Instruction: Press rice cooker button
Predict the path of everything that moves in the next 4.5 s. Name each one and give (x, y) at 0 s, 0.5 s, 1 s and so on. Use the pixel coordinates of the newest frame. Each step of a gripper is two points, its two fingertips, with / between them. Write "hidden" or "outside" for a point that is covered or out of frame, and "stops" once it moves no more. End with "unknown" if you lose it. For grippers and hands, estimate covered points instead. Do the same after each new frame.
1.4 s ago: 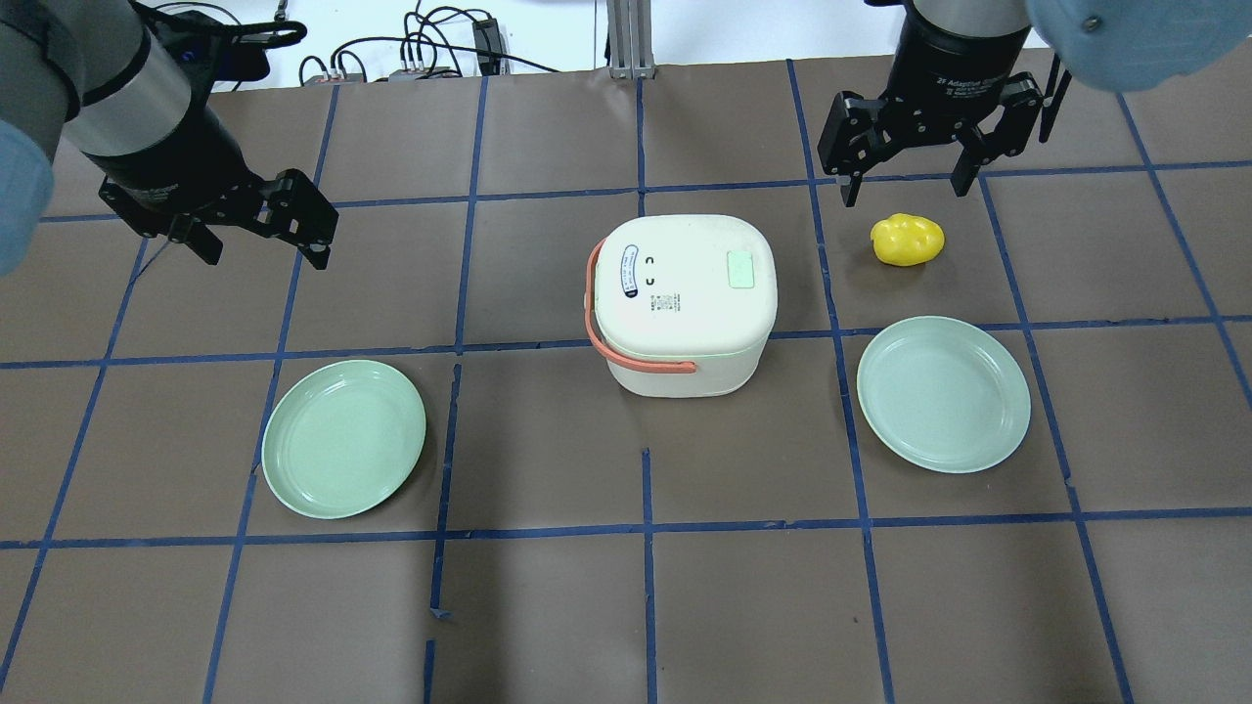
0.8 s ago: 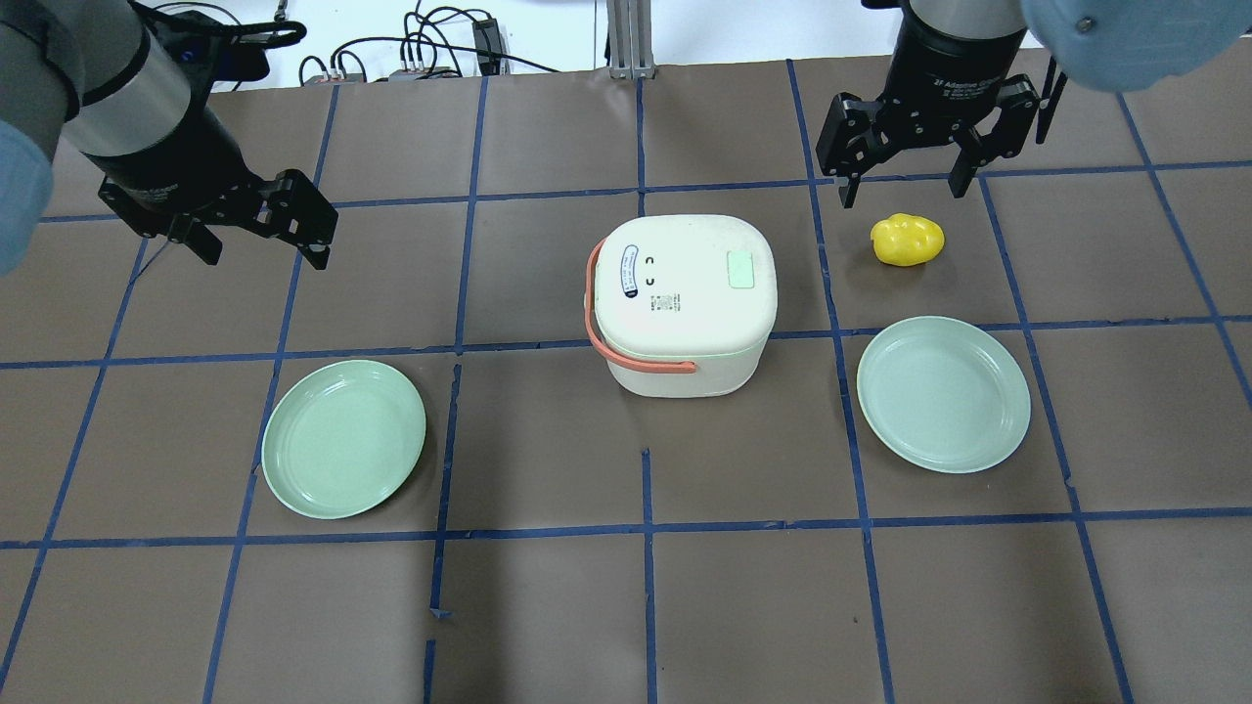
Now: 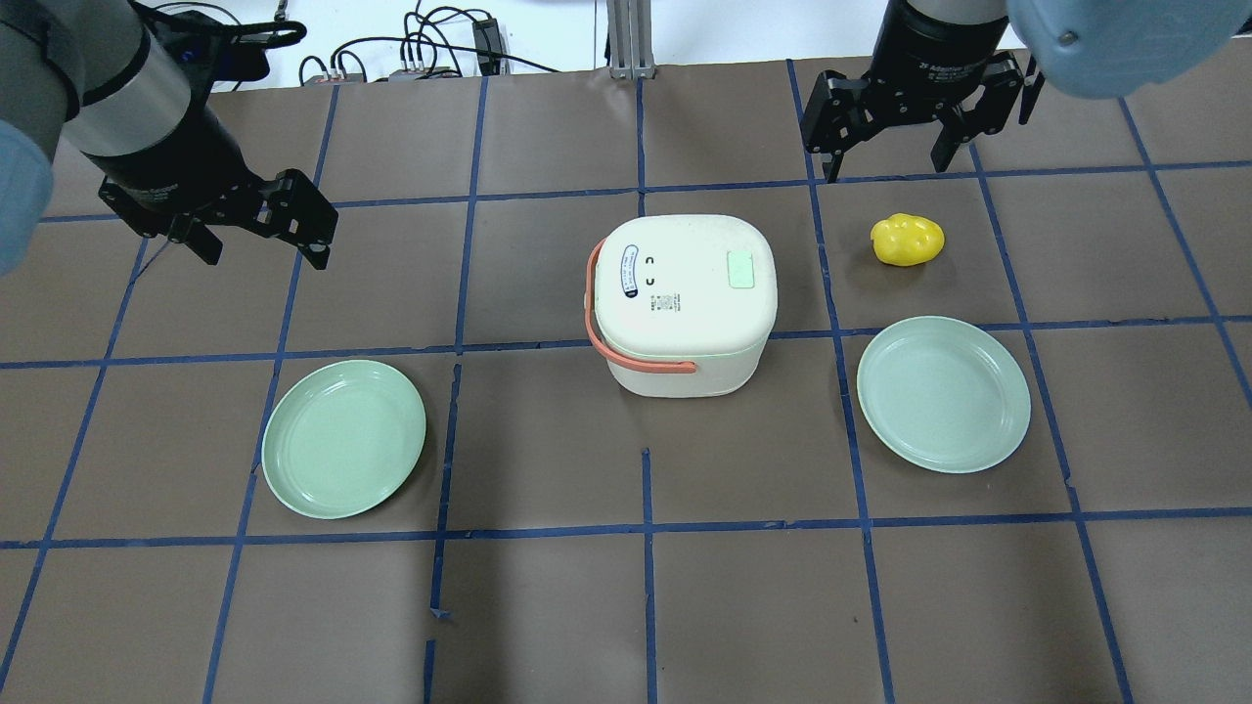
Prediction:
robot's right gripper: (832, 173)/(933, 165) (772, 182)/(867, 172) (755, 216)/(790, 214) (761, 229)/(761, 229) (752, 237)/(753, 237) (746, 249)/(746, 249) (743, 257)/(744, 257) (741, 258)/(742, 258) (746, 231)/(756, 231) (822, 140)/(911, 131)

